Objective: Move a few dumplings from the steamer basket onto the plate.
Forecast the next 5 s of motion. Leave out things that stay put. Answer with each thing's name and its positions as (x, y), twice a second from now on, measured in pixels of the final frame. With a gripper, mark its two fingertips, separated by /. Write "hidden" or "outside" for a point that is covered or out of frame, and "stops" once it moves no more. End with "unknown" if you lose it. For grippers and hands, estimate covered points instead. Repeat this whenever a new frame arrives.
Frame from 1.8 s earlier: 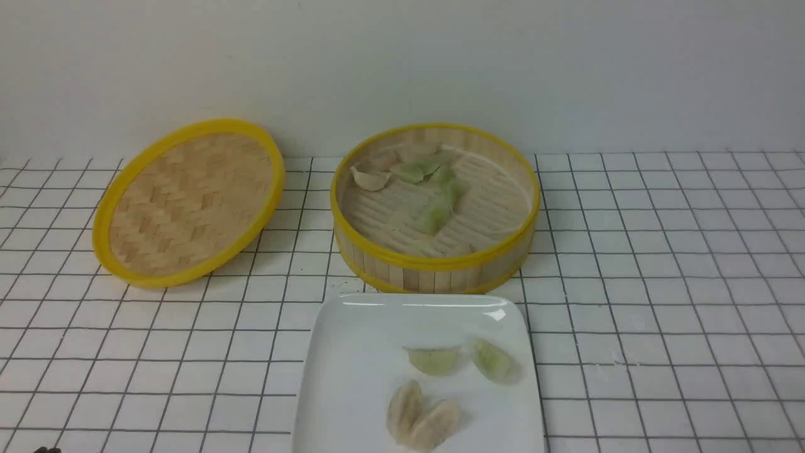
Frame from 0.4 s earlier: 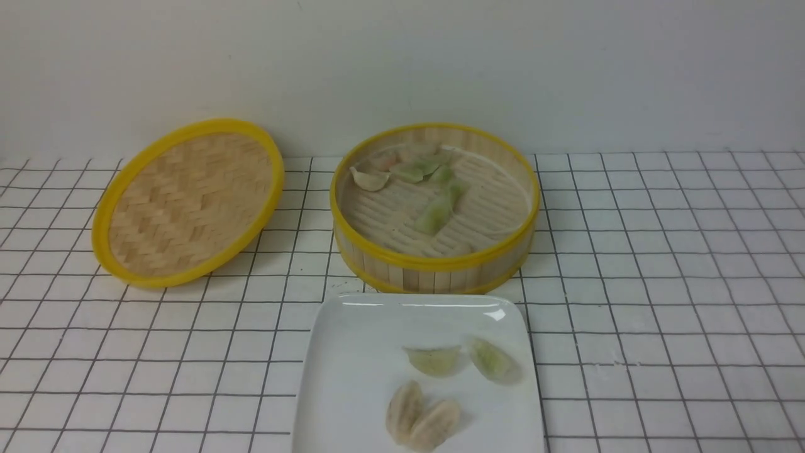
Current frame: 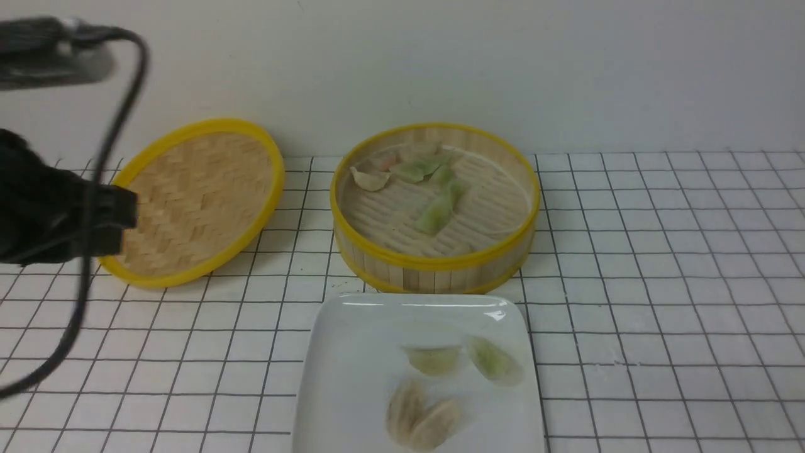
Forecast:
white dumpling: (370, 179) (370, 179) (370, 179) (370, 179) hidden (360, 217) (357, 300) (355, 379) (373, 396) stops
robot's left gripper: (110, 234)/(110, 234) (295, 202)/(295, 202) (363, 154)/(364, 155) (371, 163)/(389, 181) (370, 180)/(381, 191) (382, 131)/(396, 141) (361, 183)/(378, 189) (374, 369)/(389, 375) (355, 300)/(371, 307) (202, 264)/(202, 264) (29, 284)/(29, 284)
robot's right gripper: outside outside (789, 410)/(789, 410) (780, 406)/(780, 406) (780, 405)/(780, 405) (776, 404)/(777, 404) (774, 403)/(775, 403) (757, 348)/(757, 348) (637, 219)/(637, 219) (478, 172)/(497, 168) (437, 187)/(470, 176)

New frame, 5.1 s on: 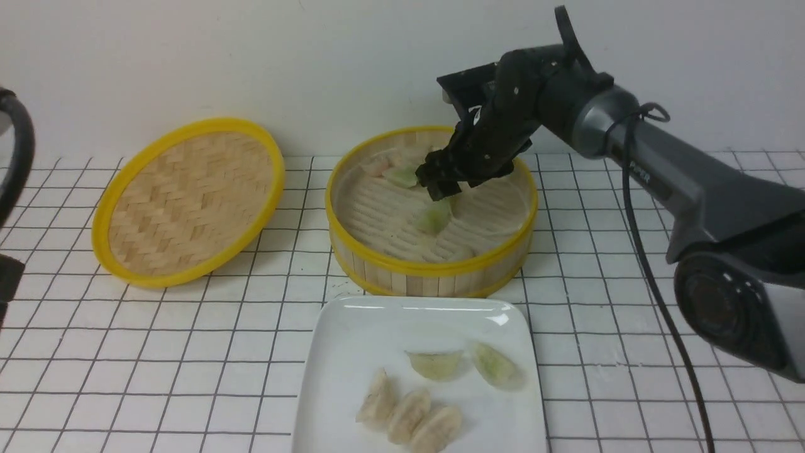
green dumpling: (445, 200) (451, 176) (462, 194) (439, 331) (399, 335) (391, 336) stops
robot's left gripper: (5, 278)/(5, 278) outside outside outside outside (44, 247)/(44, 247) (120, 156)/(120, 156) (111, 196)/(111, 196) outside outside (23, 411)/(23, 411)
robot's right gripper: (435, 190)/(467, 179) (447, 200)/(460, 197) (441, 171)/(457, 168) (418, 330)/(436, 322) (423, 312)/(447, 303) (674, 44)/(675, 44) outside outside stops

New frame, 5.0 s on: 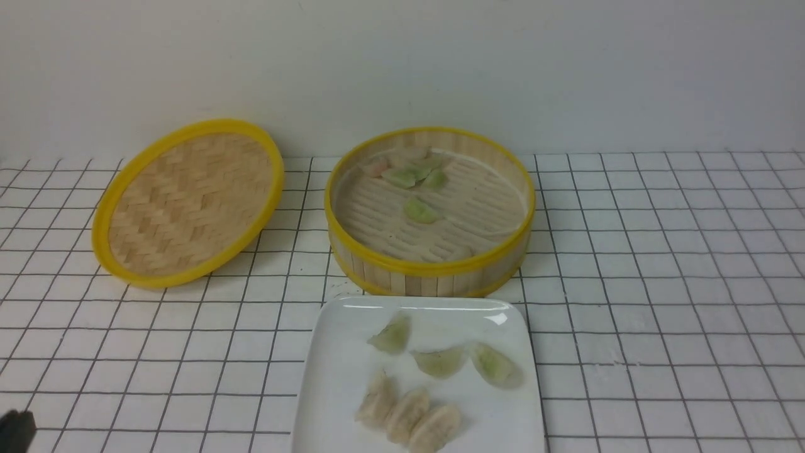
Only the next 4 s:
robot's left gripper: (23, 411)/(23, 411) outside stops

